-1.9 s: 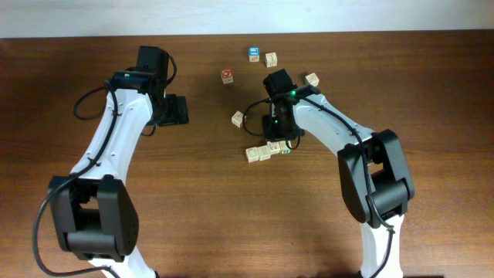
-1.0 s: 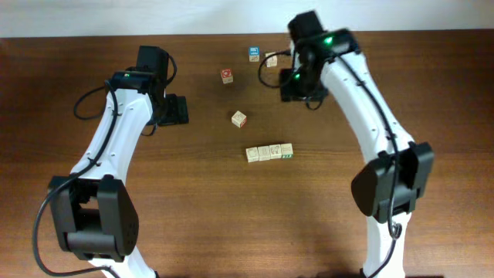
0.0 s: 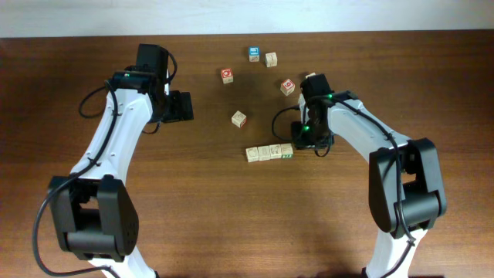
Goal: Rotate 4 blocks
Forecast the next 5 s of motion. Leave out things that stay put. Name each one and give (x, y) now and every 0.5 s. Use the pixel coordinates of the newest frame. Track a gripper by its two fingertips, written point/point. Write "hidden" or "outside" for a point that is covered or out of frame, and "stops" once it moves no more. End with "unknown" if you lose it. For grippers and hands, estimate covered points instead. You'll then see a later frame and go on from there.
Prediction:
wooden block with round picture: (252, 154) (241, 158) (236, 159) (236, 159) (236, 159) (236, 159) (231, 160) stops
pale wooden block: (264, 153) (252, 156) (248, 158) (248, 158) (248, 158) (248, 158) (243, 159) stops
wooden block with dark drawing: (276, 151) (264, 154) (259, 155) (259, 155) (259, 155) (259, 156) (254, 158) stops
wooden block with green side: (287, 151) (276, 153) (271, 154) (271, 154) (271, 154) (270, 154) (265, 156) stops
robot's left gripper: (149, 119)/(186, 113) (152, 119)/(189, 113) (153, 119)/(189, 113) (153, 119)/(189, 113) (196, 137)/(197, 137) (217, 164)/(217, 164) (217, 164)/(217, 164) (216, 159)/(216, 159) (219, 158)/(219, 158) stops
robot's right gripper: (295, 145)/(305, 145) (276, 149)/(294, 146) (276, 165)/(292, 163) (276, 163)/(291, 161) (299, 128)/(301, 128) (281, 142)/(282, 142) (274, 154)/(274, 154) stops

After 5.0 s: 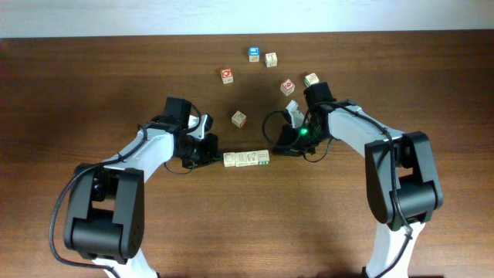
wooden block with round picture: (229, 160) (229, 160) (229, 160) (227, 159) (224, 158) (220, 158) (216, 158) (217, 156) (220, 154) (224, 152) (225, 151)
pale wooden block: (241, 159) (241, 159) (241, 159) (239, 159) (235, 158) (230, 156) (224, 155) (223, 153) (223, 150) stops
wooden block with dark drawing: (252, 158) (252, 158) (252, 158) (250, 158) (245, 156) (239, 154) (233, 152) (229, 149) (226, 146) (224, 143) (224, 142)
wooden block with green side: (263, 158) (263, 158) (263, 158) (261, 157) (256, 155) (249, 151) (241, 148) (235, 145) (229, 142) (223, 139) (223, 138)
robot's left gripper: (223, 158)/(223, 158) (223, 158)/(223, 158) (223, 157)/(223, 157) (222, 157)/(222, 157) (217, 157)/(217, 157) (213, 158)/(213, 158) (210, 159)/(210, 159) (209, 159)/(209, 159) (220, 159)/(220, 159) (219, 164)/(219, 164) (184, 162)/(184, 162)
robot's right gripper: (274, 152)/(274, 152) (273, 157)/(273, 157) (271, 158)/(271, 158) (269, 158)/(269, 158) (263, 157)/(263, 157) (254, 150)/(254, 150) (243, 147)/(243, 147) (236, 146)/(236, 146) (223, 150)/(223, 150) (223, 139)/(223, 139) (224, 138)/(224, 138)

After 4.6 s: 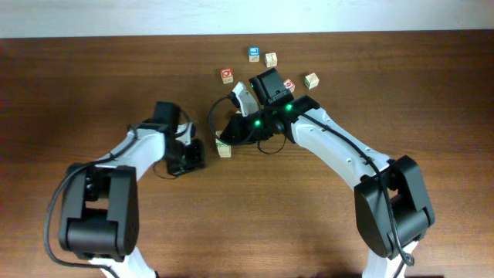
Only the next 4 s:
robot's left gripper: (207, 166)/(207, 166) (184, 162)/(184, 162) (184, 162)/(184, 162) (153, 127)/(174, 125) (134, 124)/(176, 124) (133, 124)/(175, 124) (133, 124)/(175, 124) (129, 147)/(172, 150) (124, 174)/(167, 176)
robot's right gripper: (223, 139)/(223, 139) (224, 138)/(224, 138) (225, 134)/(225, 134) (272, 86)/(314, 74) (344, 130)/(398, 103) (360, 159)/(405, 155) (348, 171)/(388, 167) stops

